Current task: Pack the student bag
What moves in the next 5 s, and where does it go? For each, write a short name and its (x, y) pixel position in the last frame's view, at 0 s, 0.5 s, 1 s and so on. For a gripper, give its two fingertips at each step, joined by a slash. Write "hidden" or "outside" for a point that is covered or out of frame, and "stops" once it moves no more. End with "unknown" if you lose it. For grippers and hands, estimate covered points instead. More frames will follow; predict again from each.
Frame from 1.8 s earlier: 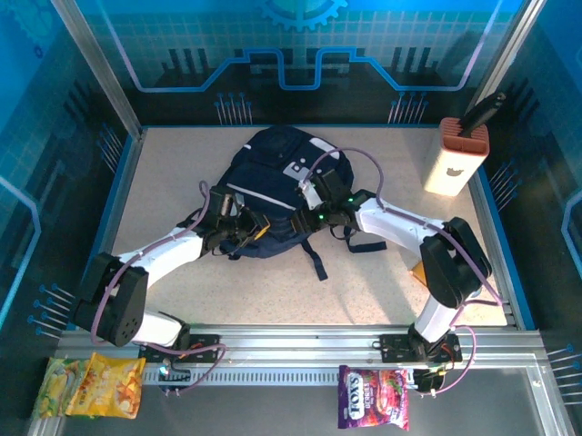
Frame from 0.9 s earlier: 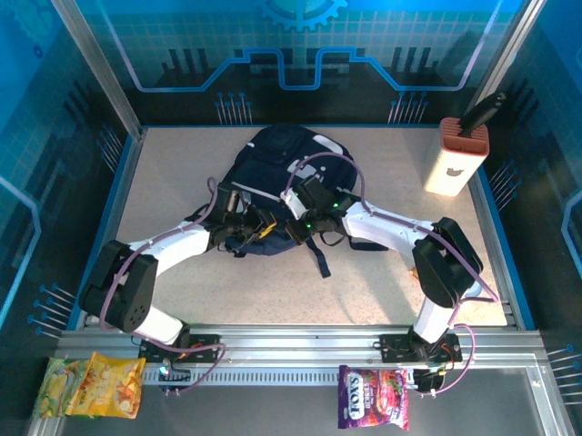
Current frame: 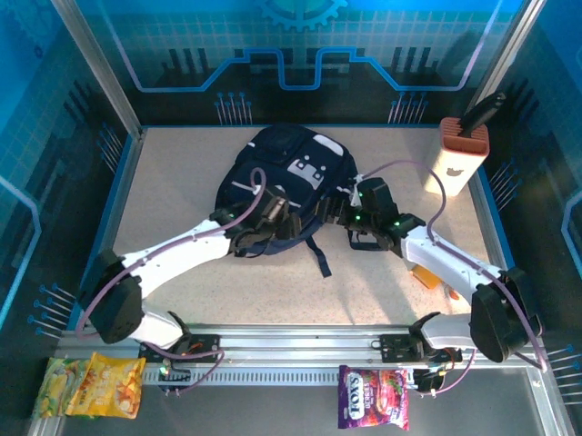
navy blue backpack: (286, 188) (286, 188) (288, 191) (291, 194) (293, 196) (295, 197) (297, 197) (302, 199) stops
robot's left gripper: (278, 226)/(294, 225) (287, 225)/(298, 226) (290, 226)/(290, 226) (312, 225)/(313, 225) (316, 226)/(316, 226) (299, 230)/(299, 230) (284, 228)/(284, 228) (321, 228)/(321, 228) (325, 231)/(325, 231) (322, 232)/(323, 232) (297, 234)/(298, 234)
robot's right gripper: (321, 209)/(342, 214) (328, 209)/(348, 218) (327, 209)/(343, 219) (324, 204)/(332, 214) (320, 200)/(324, 205) (324, 203)/(325, 204) (328, 194)/(334, 199) (349, 194)/(359, 206) (343, 209)/(349, 218) (346, 213)/(348, 215) (350, 209)/(350, 209)

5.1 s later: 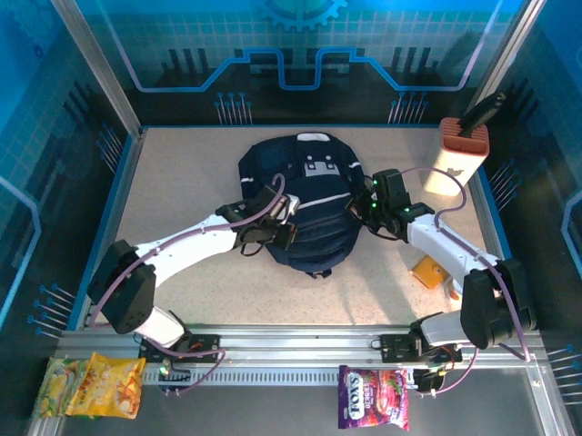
orange wallet: (430, 270) (430, 270) (430, 270) (430, 270) (430, 270) (429, 269) (422, 266) (405, 260) (387, 254) (387, 254) (379, 241)
robot's left gripper: (289, 235)/(290, 235) (266, 229)/(267, 230) (262, 215)/(263, 215) (241, 202)/(261, 201) (219, 203)/(251, 200) (221, 202)/(252, 199) (222, 205)/(253, 201) stops
robot's right gripper: (351, 208)/(351, 208) (351, 211)/(351, 211) (350, 209)/(351, 209) (354, 200)/(372, 209) (400, 247)/(423, 258) (415, 252)/(436, 263) (394, 248)/(411, 254) (369, 242)/(387, 243) (370, 246)/(383, 247) (373, 251)/(380, 252) (378, 240)/(379, 240)

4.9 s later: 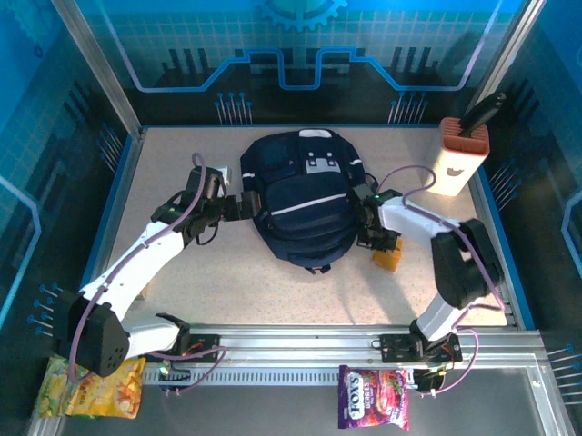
orange wallet: (387, 253) (345, 195) (333, 201) (328, 204) (335, 204) (374, 199) (377, 203) (375, 205) (361, 206) (343, 200) (334, 199)
robot's left gripper: (223, 205)/(254, 202) (258, 209)/(280, 202) (297, 211)/(312, 205) (308, 217)/(321, 213) (301, 217)/(317, 215) (298, 212)/(316, 223) (303, 214)/(316, 227) (308, 212)/(311, 213) (318, 193)/(318, 194) (329, 189)/(329, 189) (328, 188)/(328, 189)
robot's right gripper: (378, 246)/(379, 247) (346, 195)/(347, 195) (326, 197)/(329, 199) (325, 206)/(336, 212) (335, 208)/(337, 209) (373, 203)/(374, 204) (377, 210)/(379, 211) (377, 210)/(378, 211) (373, 211)/(374, 212) (342, 210)/(343, 211) (338, 197)/(345, 205)

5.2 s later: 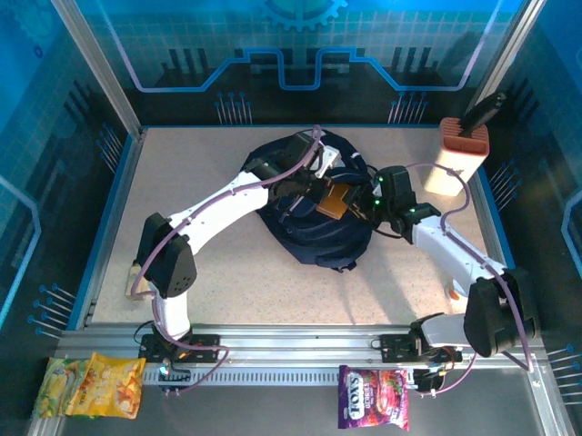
robot's left gripper: (328, 188)/(329, 189) (328, 188)/(329, 189) (325, 186)/(325, 186) (303, 187)/(319, 189) (264, 211)/(279, 203) (277, 212)/(285, 206) (285, 209)/(286, 208) (305, 210)/(306, 209) stops
robot's right gripper: (345, 199)/(351, 206) (339, 203)/(340, 205) (329, 194)/(331, 196) (363, 203)/(376, 216) (356, 206)/(381, 222) (348, 207)/(373, 222) (335, 212)/(360, 224) (303, 225)/(322, 227) (304, 229)/(312, 231) (305, 227)/(313, 229) (311, 227)/(313, 228)

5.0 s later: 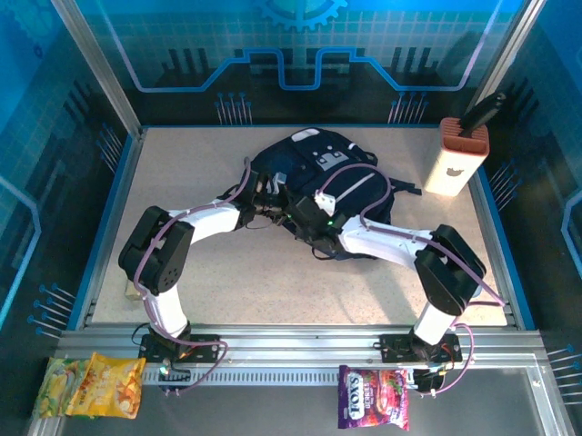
navy blue backpack: (321, 193) (323, 193) (323, 193) (322, 191) (320, 191) (319, 190) (316, 190) (303, 190) (296, 190) stops
robot's left gripper: (308, 208)/(308, 207) (309, 206)/(310, 205) (309, 206)/(310, 205) (309, 204)/(309, 203) (308, 203)/(308, 202) (303, 200)/(303, 200) (292, 200)/(295, 196) (248, 217)/(256, 204) (254, 209)/(258, 199) (254, 212)/(258, 202) (256, 208)/(256, 208)
robot's right gripper: (311, 227)/(313, 228) (337, 233)/(340, 234) (312, 224)/(321, 226) (306, 220)/(316, 223) (313, 222)/(313, 222) (330, 228)/(330, 228) (340, 220)/(340, 220) (280, 220)/(280, 220) (267, 219)/(267, 219) (267, 220)/(267, 220) (275, 220)/(275, 220)

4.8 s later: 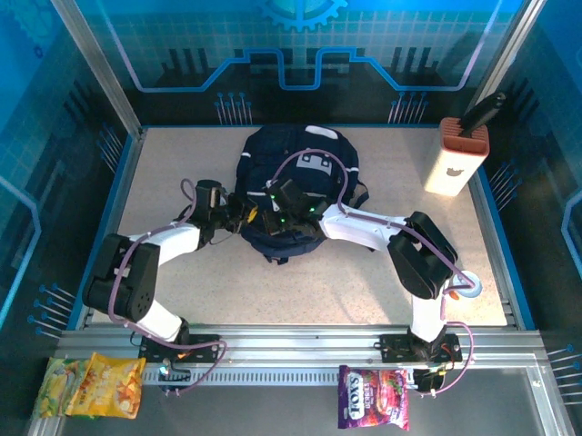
robot's left gripper: (256, 209)/(256, 207) (256, 207)/(257, 207) (256, 205)/(256, 205) (256, 204)/(256, 204) (256, 205)/(256, 205) (256, 206)/(256, 206) (256, 206)/(256, 206) (257, 205)/(257, 205) (222, 200)/(245, 184) (165, 218)/(195, 203) (183, 207)/(214, 204)
robot's right gripper: (269, 219)/(269, 219) (276, 222)/(278, 221) (269, 225)/(279, 223) (267, 220)/(279, 219) (286, 222)/(286, 222) (322, 223)/(323, 223) (336, 213)/(336, 213) (339, 201)/(343, 201) (354, 184)/(387, 182) (395, 206)/(430, 211) (389, 206)/(422, 207)

